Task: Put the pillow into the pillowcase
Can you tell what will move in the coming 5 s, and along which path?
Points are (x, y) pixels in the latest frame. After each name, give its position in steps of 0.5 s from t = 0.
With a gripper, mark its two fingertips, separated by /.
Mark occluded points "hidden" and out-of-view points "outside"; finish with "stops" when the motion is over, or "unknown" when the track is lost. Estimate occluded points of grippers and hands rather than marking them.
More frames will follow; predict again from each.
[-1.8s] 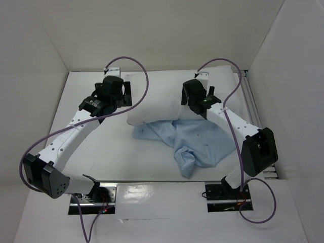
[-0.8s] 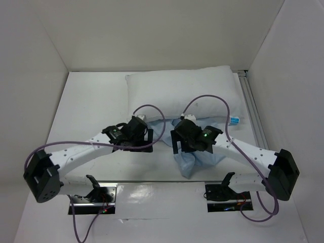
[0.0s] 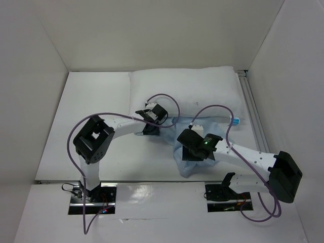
white pillow: (185, 94) (182, 92) (179, 91) (176, 96) (177, 100) stops
light blue pillowcase: (190, 141) (172, 122) (154, 103) (144, 106) (145, 112) (146, 113) (147, 116) (143, 109) (144, 108) (143, 105) (150, 96)
robot's left gripper: (149, 133)/(154, 133) (155, 118)/(155, 118) (118, 83)/(118, 83) (105, 100)/(117, 97) (121, 98)/(136, 100) (142, 98)/(157, 106) (141, 92)/(141, 92) (142, 76)/(142, 76) (142, 75)/(142, 75) (139, 74)/(139, 74) (126, 62)/(126, 62)
robot's right gripper: (184, 158)/(193, 158) (188, 121)/(188, 121) (152, 62)/(152, 62) (135, 63)/(135, 63) (146, 78)/(146, 78) (146, 81)/(146, 81) (166, 84)/(179, 85) (148, 135)/(162, 130) (131, 131)/(148, 130) (144, 117)/(144, 117) (194, 92)/(194, 92)

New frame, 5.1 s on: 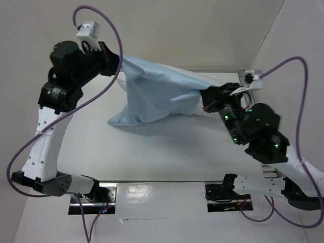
white pillow: (178, 99) (179, 102) (179, 102) (179, 102) (179, 102) (180, 102) (200, 108) (208, 113) stops
light blue pillowcase: (154, 92) (140, 96) (132, 110) (130, 114) (128, 119) (128, 120) (130, 116) (130, 115) (130, 115) (130, 115) (124, 112)
robot's left gripper: (123, 58)/(123, 58) (80, 33)/(80, 33) (81, 50)/(81, 50) (66, 67)/(76, 60) (109, 80)/(124, 76) (137, 89)/(143, 88) (122, 80)/(122, 80) (122, 74)/(134, 69) (79, 95)/(92, 87) (93, 112)/(101, 107) (82, 92)/(82, 92)
robot's right gripper: (201, 83)/(201, 83) (188, 46)/(188, 46) (131, 40)/(131, 40) (134, 64)/(146, 60) (185, 47)/(203, 48) (199, 104)/(213, 107) (228, 107)/(228, 107) (211, 103)/(227, 108) (157, 107)/(173, 105) (156, 128)/(167, 128) (161, 108)/(161, 108)

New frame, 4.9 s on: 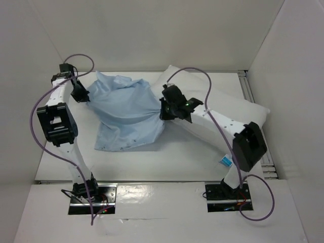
white pillow: (208, 114) (208, 114) (208, 115) (208, 115) (208, 115) (208, 115) (207, 117) (206, 124) (202, 132) (198, 136) (198, 136)
light blue pillowcase: (127, 112) (108, 105) (107, 112) (107, 112) (109, 111) stops
robot's left gripper: (89, 101)/(89, 101) (62, 72)/(62, 72) (83, 87)/(90, 83) (117, 121)/(129, 119) (126, 120)/(126, 120) (119, 90)/(119, 90) (111, 91)/(111, 91) (113, 89)/(113, 89) (113, 87)/(113, 87) (110, 88)/(110, 88) (109, 87)/(109, 87)
robot's right gripper: (161, 117)/(161, 117) (157, 83)/(157, 83) (152, 91)/(163, 89) (172, 96)/(189, 94) (170, 104)/(187, 102) (151, 116)/(166, 111) (161, 110)/(171, 107) (180, 105)/(180, 105) (159, 147)/(167, 139) (138, 106)/(149, 98) (135, 104)/(145, 97)

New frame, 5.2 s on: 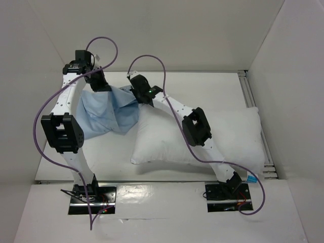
white pillow: (198, 136) (198, 136) (198, 136) (198, 136) (199, 136) (199, 132) (193, 122) (187, 118) (186, 121) (186, 127) (186, 127)
light blue pillowcase: (109, 110) (115, 106) (120, 109) (120, 109) (119, 110) (116, 112) (112, 111) (109, 114) (107, 122) (106, 129) (108, 128)
robot's left gripper: (110, 90)/(110, 90) (111, 95)/(111, 95) (126, 98)/(126, 98) (127, 94)/(127, 94) (125, 99)/(125, 99) (123, 107)/(123, 107) (125, 109)/(125, 109) (124, 106)/(124, 106) (128, 108)/(128, 108) (127, 110)/(136, 109) (123, 108)/(136, 107)
robot's right gripper: (141, 97)/(142, 97) (171, 73)/(171, 73) (175, 94)/(188, 97) (155, 112)/(171, 104) (161, 124)/(161, 124) (167, 112)/(167, 112) (163, 91)/(163, 91) (160, 84)/(160, 84) (150, 99)/(150, 99) (151, 111)/(151, 111) (150, 111)/(150, 111)

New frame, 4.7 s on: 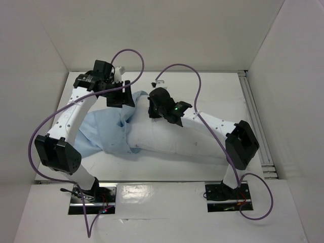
white pillow: (186, 127) (186, 127) (187, 127) (193, 130) (195, 131) (195, 131) (195, 131) (195, 129) (193, 128) stops
light blue pillowcase: (107, 129) (109, 128) (112, 125) (115, 124) (116, 121) (116, 121) (115, 121) (114, 119) (115, 120) (118, 121) (120, 122)
robot's left gripper: (122, 107)/(134, 106) (127, 110)/(136, 110) (143, 92)/(143, 92) (160, 99)/(160, 99) (139, 85)/(149, 82) (119, 123)/(131, 119) (125, 130)/(132, 127) (132, 118)/(132, 118) (150, 97)/(150, 97) (135, 122)/(148, 121) (145, 93)/(153, 92)
robot's right gripper: (150, 111)/(150, 111) (150, 111)/(150, 111) (151, 111)/(151, 111) (159, 106)/(159, 106) (151, 98)/(167, 99) (154, 108)/(172, 105) (157, 124)/(173, 117) (163, 117)/(163, 117) (160, 100)/(160, 100) (159, 113)/(159, 113) (159, 119)/(159, 119)

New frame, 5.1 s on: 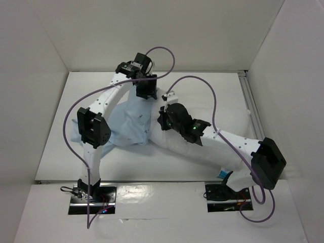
white pillow: (192, 129) (192, 129) (189, 128) (187, 129) (186, 129) (186, 129) (186, 129) (186, 129) (186, 129) (180, 124) (180, 119)
light blue pillowcase: (120, 122) (121, 121) (126, 113) (126, 111) (126, 113) (126, 113) (126, 113) (126, 113) (126, 113) (126, 112) (132, 109)
robot's left gripper: (147, 98)/(156, 98) (157, 93)/(157, 93) (166, 79)/(166, 79) (144, 76)/(155, 75) (150, 83)/(161, 83) (145, 88)/(157, 91) (146, 89)/(154, 90) (148, 88)/(159, 91) (149, 93)/(156, 94) (165, 95)/(165, 95) (180, 91)/(180, 91)
robot's right gripper: (159, 119)/(159, 119) (158, 121)/(158, 121) (155, 108)/(155, 108) (152, 104)/(170, 99) (198, 99)/(216, 103) (213, 114)/(229, 123) (219, 123)/(234, 134) (221, 123)/(236, 135) (219, 124)/(235, 135) (208, 129)/(208, 129) (209, 95)/(209, 95)

